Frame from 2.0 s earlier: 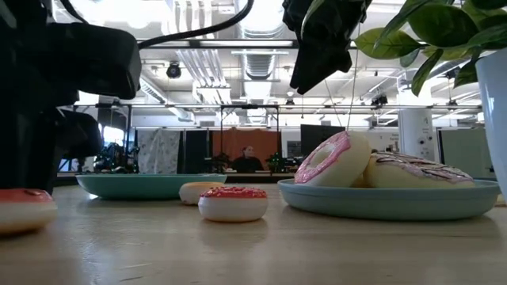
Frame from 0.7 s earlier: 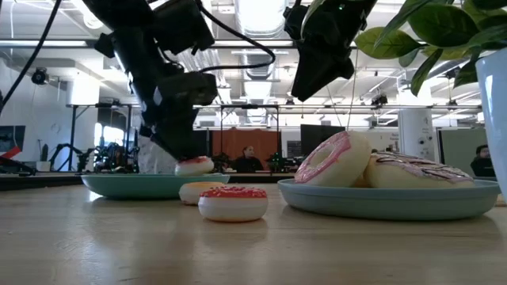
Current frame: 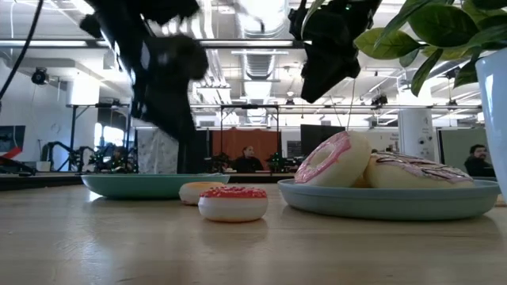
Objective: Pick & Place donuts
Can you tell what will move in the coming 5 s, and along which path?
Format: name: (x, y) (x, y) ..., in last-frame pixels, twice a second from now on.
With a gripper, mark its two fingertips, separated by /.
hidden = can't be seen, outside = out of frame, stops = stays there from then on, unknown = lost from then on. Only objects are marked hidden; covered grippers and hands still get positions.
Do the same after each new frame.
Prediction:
small orange-glazed donut: (203, 193) (203, 193) (203, 193) (205, 183) (214, 107) (222, 1) (244, 1) (262, 3) (267, 13) (255, 34) (229, 56)
robot's left gripper: (189, 141)/(193, 134) (197, 140)/(188, 138) (210, 165)/(204, 171) (209, 191)/(208, 194) (204, 107)/(204, 107) outside outside outside (265, 4)/outside (215, 45)/(219, 33) (201, 27)/(201, 22)
robot's right gripper: (303, 99)/(308, 102) (308, 101)/(312, 103) (312, 104)/(316, 106) (314, 106)/(318, 108) (312, 90)/(314, 93) outside outside outside/(259, 2) (269, 5)/(266, 6) (267, 38)/(267, 39) (226, 64)/(227, 66)

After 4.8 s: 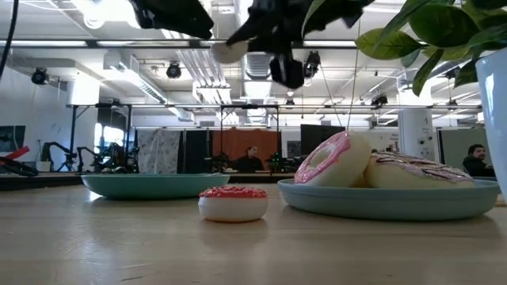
small orange-glazed donut: (229, 50) (228, 65) (223, 57) (219, 54) (215, 48) (212, 46) (195, 65) (178, 84) (160, 114) (140, 160) hidden
robot's left gripper: (208, 31)/(210, 24) (198, 30)/(199, 30) (208, 40)/(210, 45) (210, 42)/(212, 47) (209, 45)/(212, 50) (207, 42)/(211, 48) (209, 44)/(211, 46) (207, 51)/(207, 52) (143, 135)/(143, 135) (141, 160)/(141, 160) (127, 172)/(125, 175)
robot's right gripper: (229, 44)/(229, 46) (227, 65)/(228, 67) (222, 58)/(223, 59) (220, 55)/(221, 57) (215, 46)/(215, 48) (212, 43)/(213, 45) (214, 49)/(214, 51) (212, 47)/(218, 64) (222, 50)/(233, 76) stops

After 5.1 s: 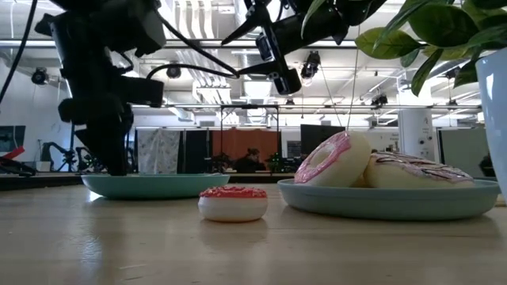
small red sprinkled donut: (233, 203) (233, 203) (233, 203) (233, 203) (233, 203) (235, 205) (241, 207) (220, 200) (155, 175) hidden hidden
robot's left gripper: (126, 171)/(124, 173) (135, 122)/(134, 120) (152, 40)/(155, 23) (128, 40)/(128, 27) (103, 62)/(101, 50) (96, 62)/(93, 50) stops
robot's right gripper: (222, 47)/(233, 73) (280, 57)/(288, 82) (304, 90)/(293, 110) (248, 117)/(239, 136) (224, 162)/(220, 177) (231, 189)/(229, 196) (241, 200)/(239, 202) (207, 168)/(207, 168) (150, 155)/(150, 155) (143, 162)/(145, 163) (133, 132)/(149, 139)

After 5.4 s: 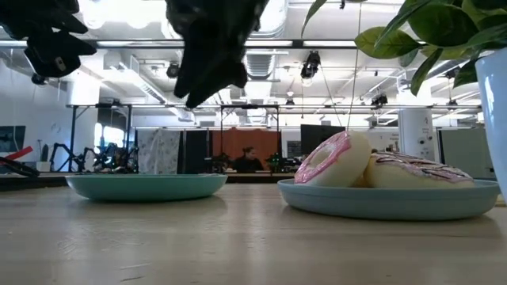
robot's left gripper: (93, 55)/(87, 41) (102, 57)/(99, 44) (121, 35)/(118, 22) (135, 36)/(128, 21) (143, 82)/(139, 70) (144, 86)/(141, 74) (140, 83)/(136, 71) (127, 72)/(121, 64) (123, 74)/(115, 67) (124, 79)/(117, 71) (124, 79)/(117, 71)
robot's right gripper: (178, 96)/(188, 104) (269, 77)/(273, 84) (340, 23)/(345, 32) (367, 33)/(366, 46) (391, 71)/(388, 82) (393, 88)/(390, 98) stops

